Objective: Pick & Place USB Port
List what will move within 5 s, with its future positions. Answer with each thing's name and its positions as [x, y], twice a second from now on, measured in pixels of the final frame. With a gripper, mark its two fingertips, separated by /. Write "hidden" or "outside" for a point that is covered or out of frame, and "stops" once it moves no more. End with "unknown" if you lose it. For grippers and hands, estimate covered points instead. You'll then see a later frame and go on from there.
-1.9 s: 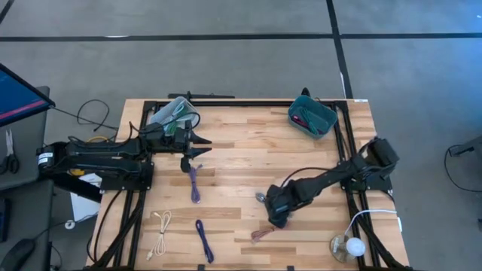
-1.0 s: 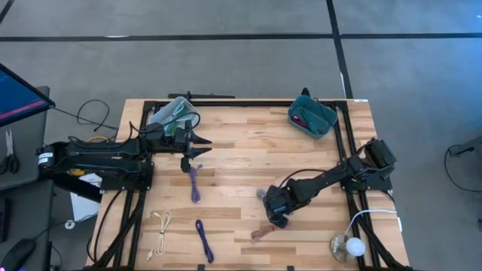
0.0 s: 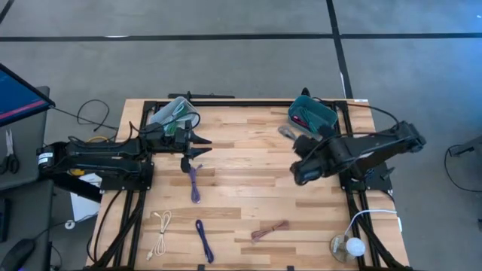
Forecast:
gray bundled cable: [297, 141] [308, 122] [310, 115] [310, 113] [309, 115] [307, 119] [306, 121] stops
robot's right gripper: [302, 146]/[303, 145] [319, 126]/[319, 126] [313, 121]/[314, 121] [314, 118]/[314, 118] [315, 121]/[315, 121] [313, 129]/[313, 128] [310, 128]/[314, 125] [299, 133]/[304, 128] [268, 150]/[268, 145] [269, 175]/[268, 170] [267, 181]/[266, 176]

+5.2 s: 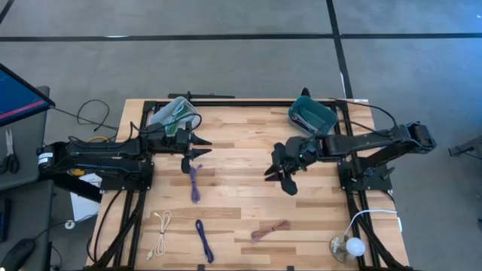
pink bundled cable: [270, 230] [270, 230] [270, 230] [270, 232] [268, 227] [266, 221] [264, 207] [260, 177] [242, 156] [230, 151] [227, 151]
robot's right gripper: [265, 181]/[264, 176] [273, 204]/[273, 199] [283, 229]/[284, 225] [286, 230]/[287, 226] [285, 228]/[285, 225] [283, 227]/[283, 226] [279, 212]/[279, 212] [277, 182]/[277, 182] [254, 158]/[254, 158] [245, 154]/[245, 154] [239, 151]/[239, 151]

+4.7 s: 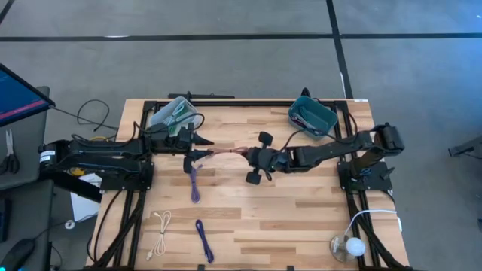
pink bundled cable: [227, 152] [226, 150] [225, 148] [224, 148] [224, 148] [221, 138] [209, 119] [193, 108] [179, 110] [172, 115] [173, 117]
robot's left gripper: [214, 144]/[213, 152] [214, 144]/[213, 152] [214, 145]/[214, 150] [214, 147]/[214, 148] [214, 147]/[214, 148] [213, 139]/[213, 140] [203, 119]/[203, 119] [187, 109]/[187, 109] [174, 110]/[174, 110] [168, 116]/[168, 116] [166, 115]/[168, 116]
robot's right gripper: [242, 154]/[242, 154] [239, 151]/[239, 151] [239, 151]/[239, 151] [239, 151]/[239, 151] [239, 151]/[240, 150] [243, 156]/[244, 151] [264, 153]/[267, 148] [282, 158]/[284, 154] [291, 164]/[293, 159] stops

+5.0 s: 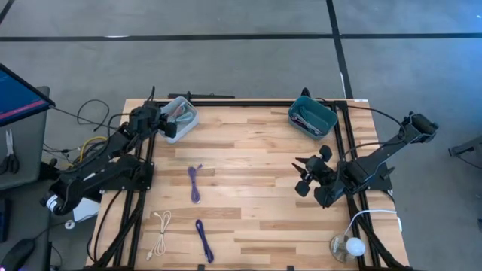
robot's left gripper: [166, 115]/[168, 116] [165, 112]/[169, 114] [166, 110]/[169, 112] [190, 127]/[191, 129] [198, 143]/[198, 143] [198, 149]/[199, 149] [188, 161]/[188, 161] [196, 172]/[196, 172] [193, 182]/[194, 182] [191, 175]/[196, 178] [191, 174]/[195, 177]

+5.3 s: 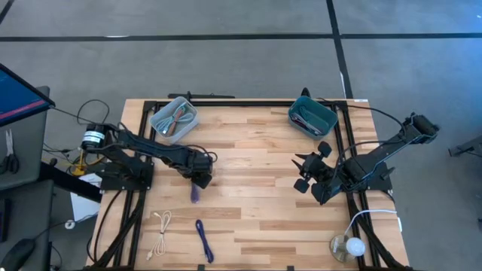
light purple bundled cable: [194, 184] [188, 184] [191, 169] [177, 143] [170, 125] [170, 120] stops
robot's left gripper: [191, 173]/[195, 177] [194, 173]/[195, 174] [199, 159]/[199, 160] [186, 125]/[186, 125] [172, 110]/[173, 110] [172, 106]/[172, 106] [172, 110]/[172, 110] [171, 107]/[174, 110] [195, 123]/[196, 126] [210, 160]/[210, 162] [211, 176]/[211, 177]

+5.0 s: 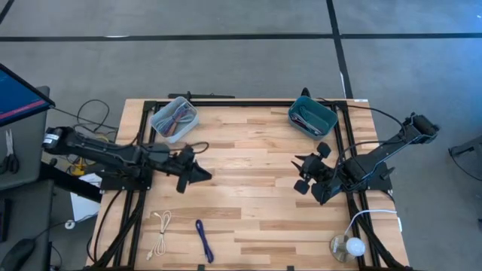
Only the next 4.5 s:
robot's left gripper: [211, 176]/[211, 177] [214, 197]/[214, 197] [215, 206]/[215, 206] [210, 212]/[210, 212] [201, 218]/[201, 218] [201, 223]/[201, 224] [206, 229]/[206, 229] [207, 230]/[205, 233] [200, 228]/[196, 234] [200, 225]/[197, 231]
robot's right gripper: [292, 161]/[295, 157] [292, 163]/[294, 158] [289, 161]/[292, 156] [282, 160]/[285, 156] stops

